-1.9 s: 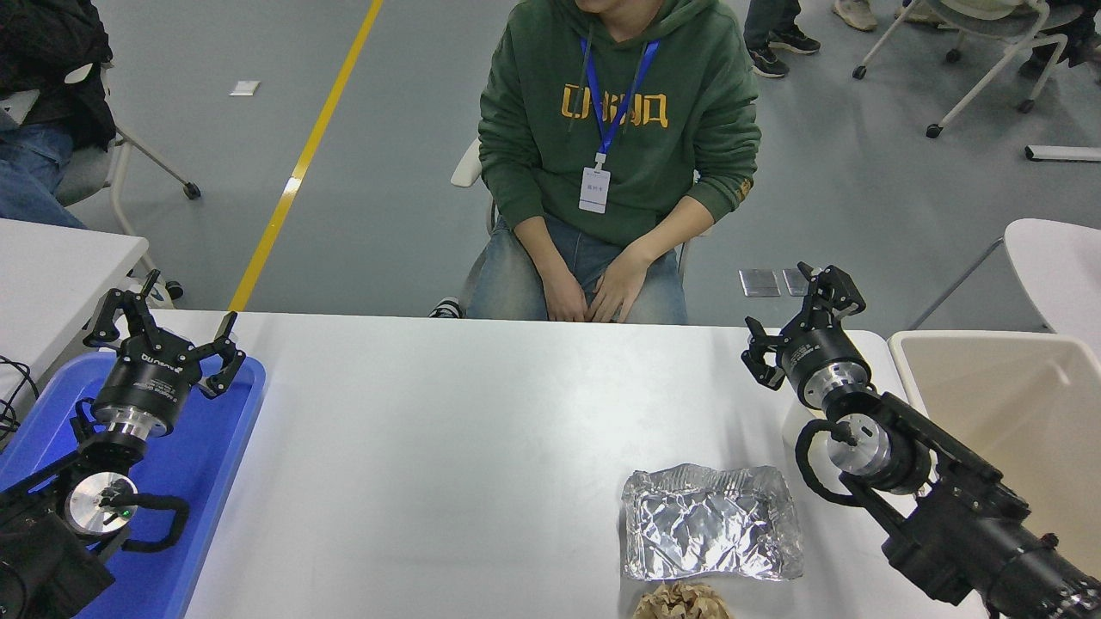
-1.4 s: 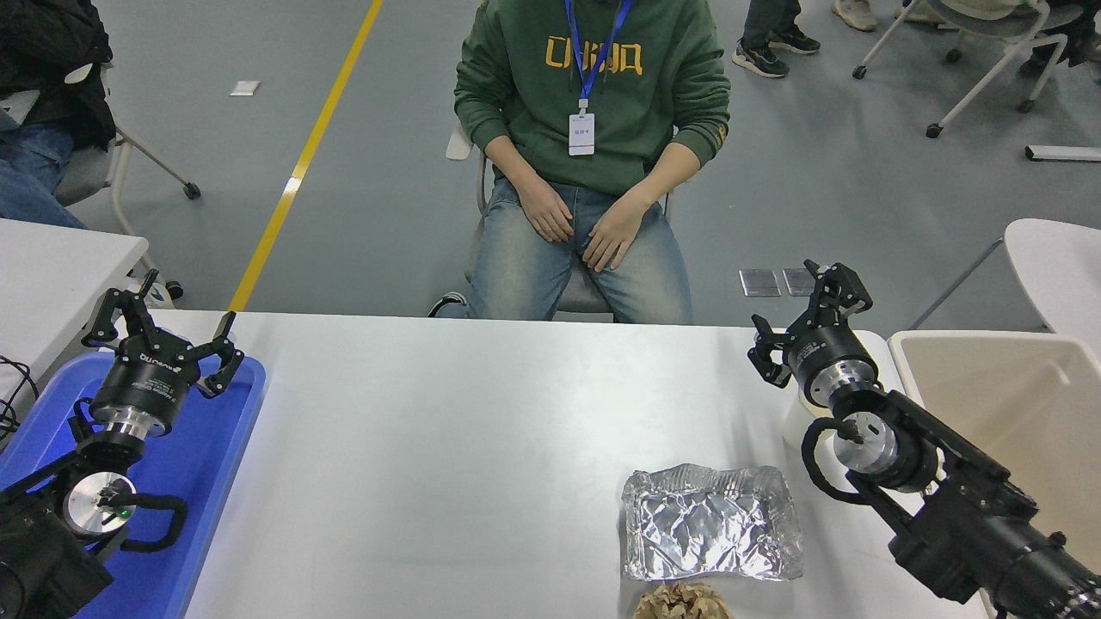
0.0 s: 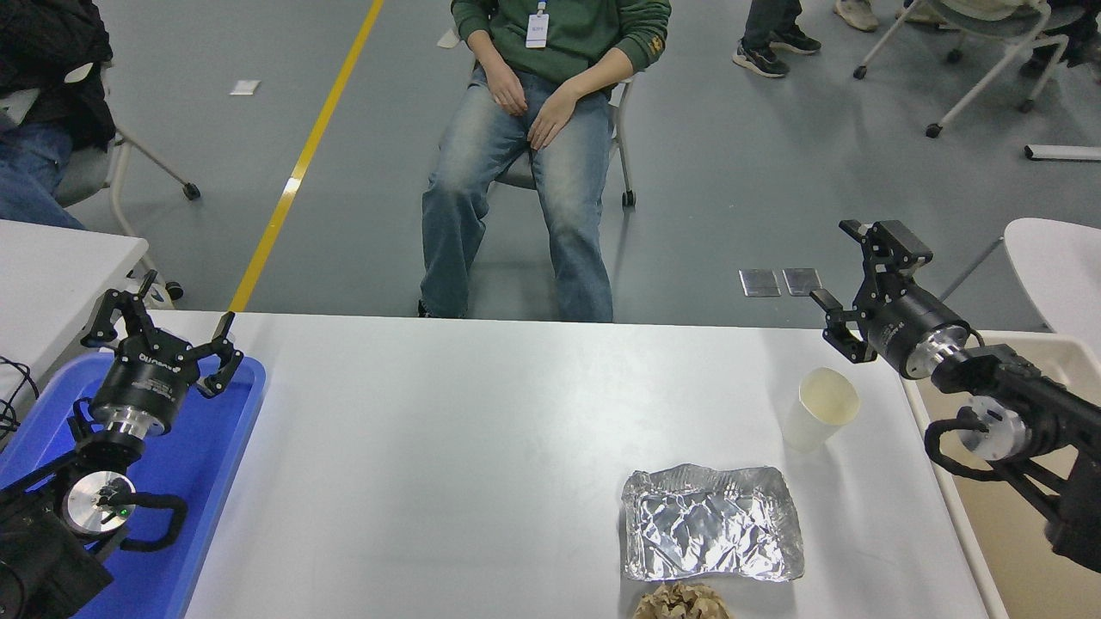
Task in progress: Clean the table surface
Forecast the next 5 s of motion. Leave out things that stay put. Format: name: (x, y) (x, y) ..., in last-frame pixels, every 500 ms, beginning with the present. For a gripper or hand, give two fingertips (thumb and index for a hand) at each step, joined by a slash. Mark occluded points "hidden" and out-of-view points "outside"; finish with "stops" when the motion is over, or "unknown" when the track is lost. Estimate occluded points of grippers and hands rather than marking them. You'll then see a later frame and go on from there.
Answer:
white paper cup: (821, 409) (821, 409) (821, 409) (821, 409) (821, 409) (812, 411) (823, 408) (872, 389) (971, 376) (1075, 373) (1094, 371)
human hand on the left: (523, 95)/(525, 113) (536, 95)/(537, 112) (587, 92)/(589, 108) (660, 77)/(666, 92) (697, 65)/(704, 79) (695, 70)/(702, 84) (682, 84)/(691, 98) (666, 114)/(676, 131) (641, 138)/(652, 156) (600, 146)/(609, 165) (518, 142)/(519, 162)
human hand on the right: (537, 117)/(528, 139) (552, 115)/(545, 137) (604, 107)/(603, 129) (664, 78)/(674, 98) (688, 56)/(702, 75) (686, 61)/(701, 81) (691, 80)/(715, 87) (690, 106)/(716, 112) (670, 129)/(691, 144) (645, 140)/(660, 158) (632, 121)/(641, 141)
robot's right gripper: (845, 221)/(816, 284) (835, 316)/(855, 371) (886, 400)/(928, 452) (833, 396)/(879, 443) (814, 390)/(862, 434) (816, 416)/(821, 420) (826, 425)/(826, 425) (883, 399)/(883, 399) (1007, 385)/(1007, 385) outside outside

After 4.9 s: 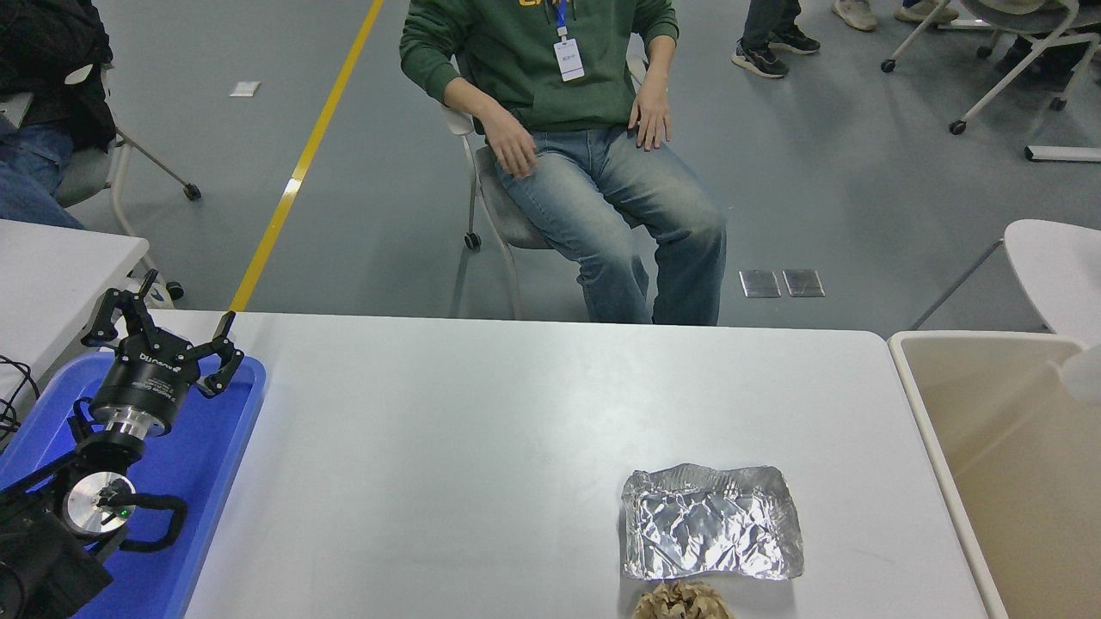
white paper cup: (1094, 371) hidden (1098, 427) (1055, 443) (977, 506) hidden hidden hidden hidden hidden hidden
human hand on the left: (532, 144)/(535, 167) (463, 133)/(453, 145) (447, 125)/(437, 137) (446, 111)/(435, 124) (442, 86)/(425, 103) (443, 108)/(423, 125) (430, 154)/(404, 167) (422, 175)/(392, 189) (430, 165)/(397, 179) (432, 159)/(402, 174) (395, 149)/(394, 168)
human hand on the right: (631, 124)/(640, 146) (635, 110)/(645, 122) (630, 108)/(638, 120) (623, 99)/(631, 111) (614, 76)/(636, 86) (623, 98)/(650, 108) (626, 152)/(655, 164) (621, 172)/(652, 182) (624, 162)/(655, 174) (624, 162)/(650, 179) (672, 173)/(678, 185)
robot's right gripper: outside outside outside (1065, 461)/(1065, 461) (1028, 442)/(1071, 506) (1061, 410)/(1099, 475) (926, 314)/(920, 380) (791, 302)/(756, 360) (747, 286)/(698, 337) (761, 292)/(722, 350) (780, 356)/(779, 419)

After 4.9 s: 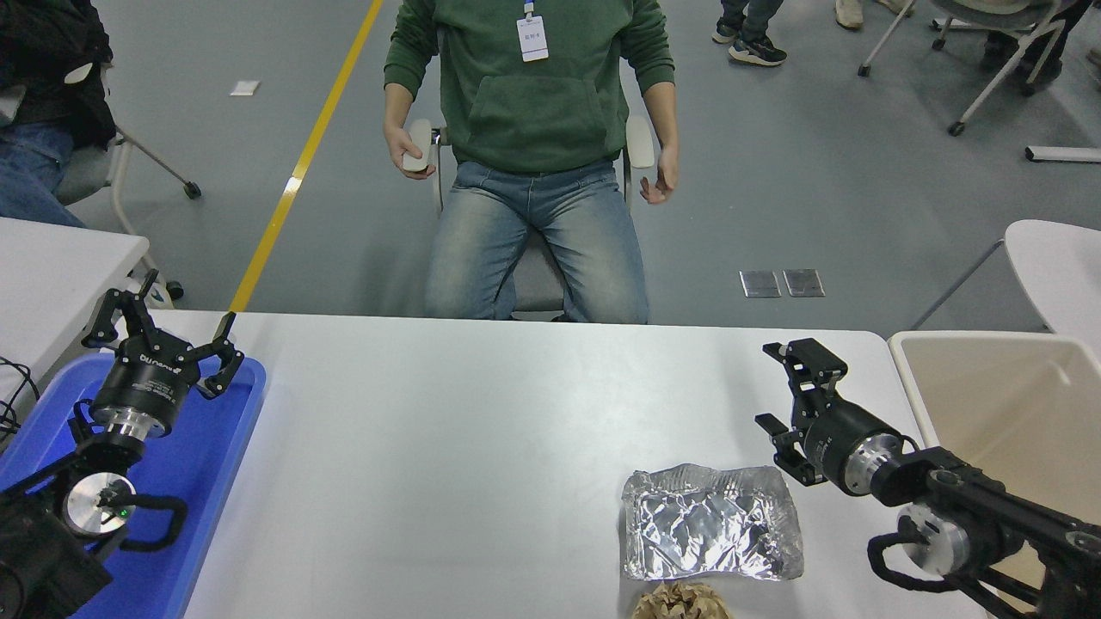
aluminum foil tray: (712, 523) (712, 523) (712, 523) (712, 523) (712, 523) (737, 528) (783, 526) (867, 490) (973, 423) (1036, 377) (1068, 344)
human hand on the left: (420, 155)/(423, 175) (316, 133)/(304, 143) outside outside outside outside outside outside outside outside outside
human hand on the right: (645, 186)/(649, 199) (757, 131)/(771, 140) outside outside outside outside outside outside outside outside outside
robot's right gripper: (769, 340)/(757, 404) (829, 395)/(861, 441) (799, 487)/(852, 500) (754, 517)/(807, 518) (752, 521)/(801, 515) (785, 521)/(785, 521) (828, 514)/(828, 514) (908, 489)/(908, 489) (1047, 432)/(1047, 432) outside outside

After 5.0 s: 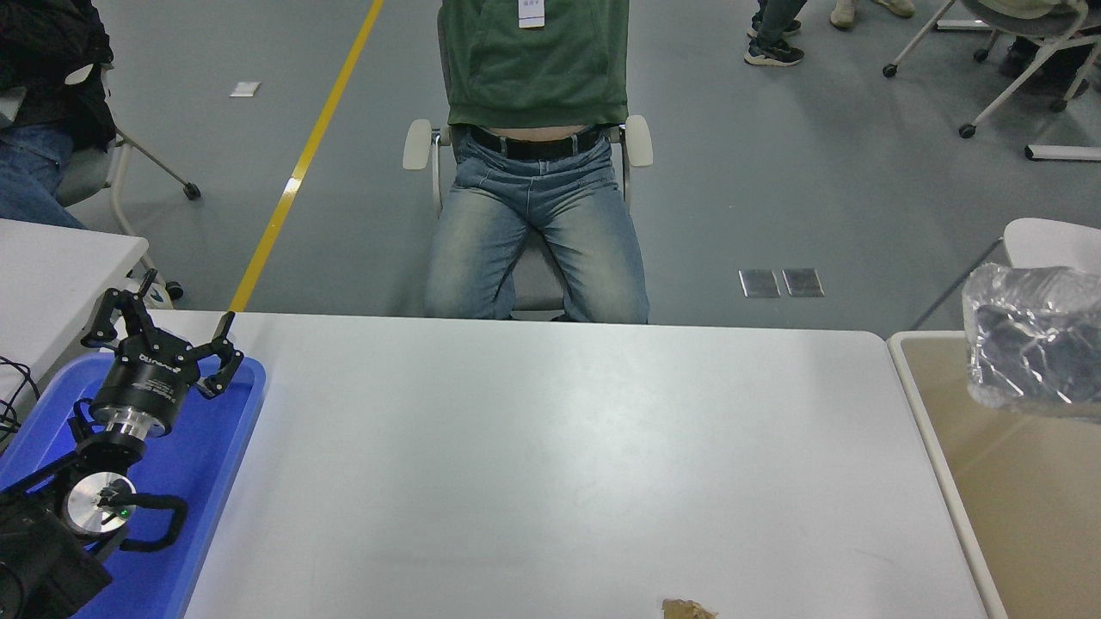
aluminum foil tray: (1070, 342) (1075, 323) (1064, 370) (1046, 421) (1030, 449) hidden hidden hidden hidden hidden hidden
robot's right gripper: outside outside outside outside (1073, 516)/(1074, 518) (1057, 482)/(1083, 553) (1046, 399)/(1043, 466) (924, 292)/(891, 354) (827, 280)/(775, 331) (806, 288)/(758, 340) (794, 329)/(787, 388)

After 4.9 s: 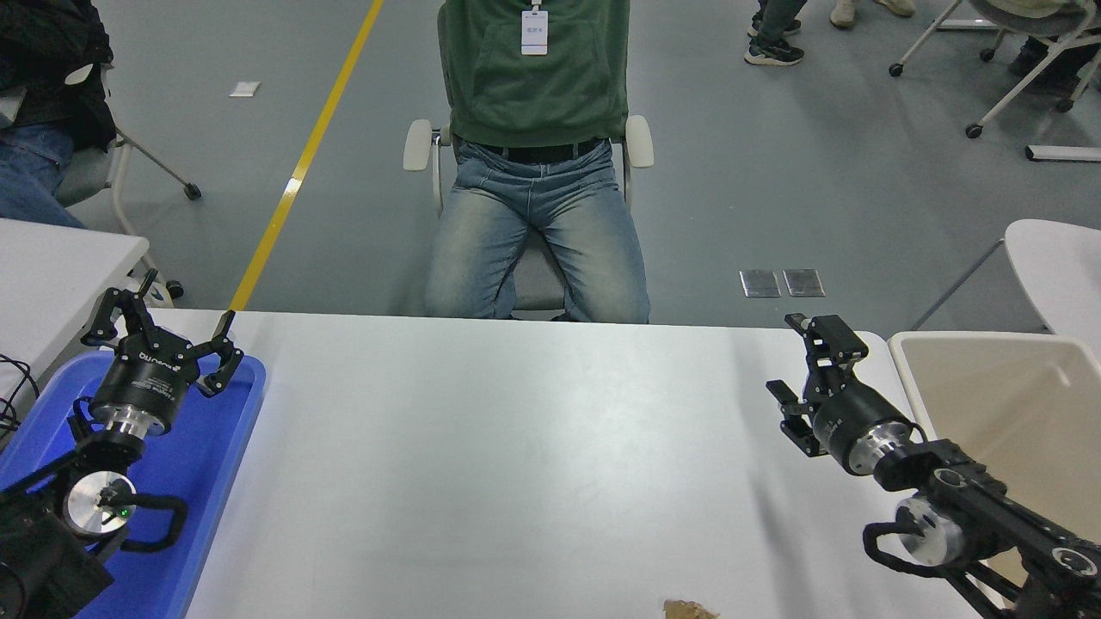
crumpled brown paper: (688, 617) (688, 617) (688, 617) (688, 617) (688, 617) (688, 617) (688, 617) (685, 617) (726, 617) (792, 612) (923, 516)
robot's right gripper: (792, 313)/(774, 373) (837, 385)/(865, 431) (860, 515)/(915, 526) outside outside outside outside outside outside outside (900, 523)/(900, 523)

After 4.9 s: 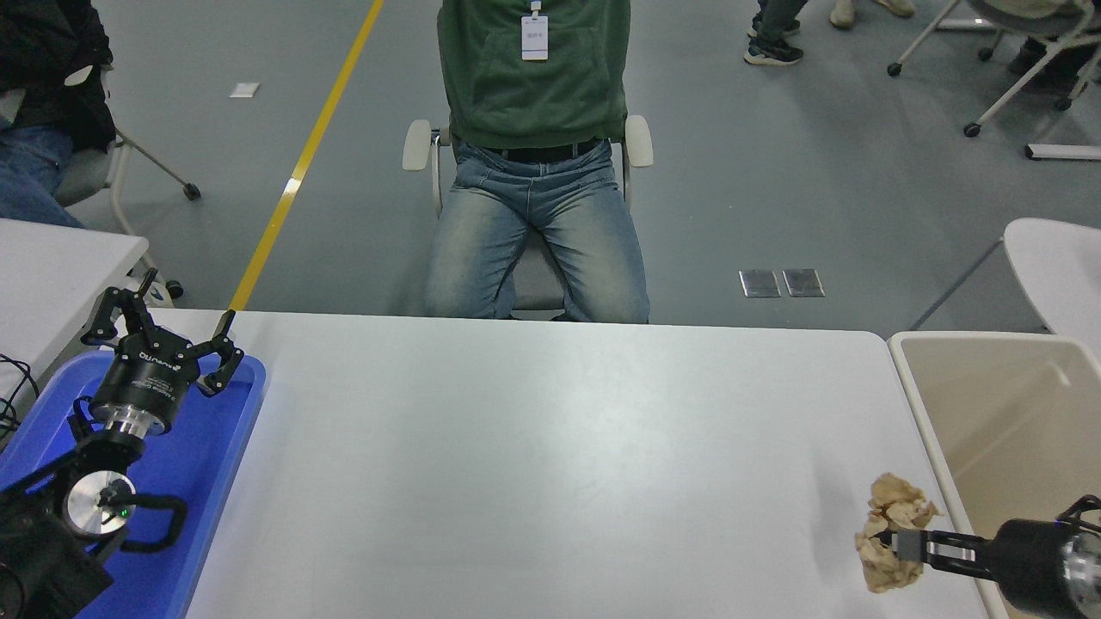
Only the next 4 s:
crumpled brown paper: (895, 533) (1036, 446) (1081, 420) (1099, 407) (1097, 421) (1082, 443) (1060, 457) hidden hidden
robot's right gripper: (871, 542)/(871, 542) (1020, 445)/(1020, 445) (1094, 402)/(1094, 402) outside outside (1089, 442)/(1089, 442) (1052, 425)/(1085, 489) (1048, 417)/(1076, 482) (1032, 342)/(1030, 406)

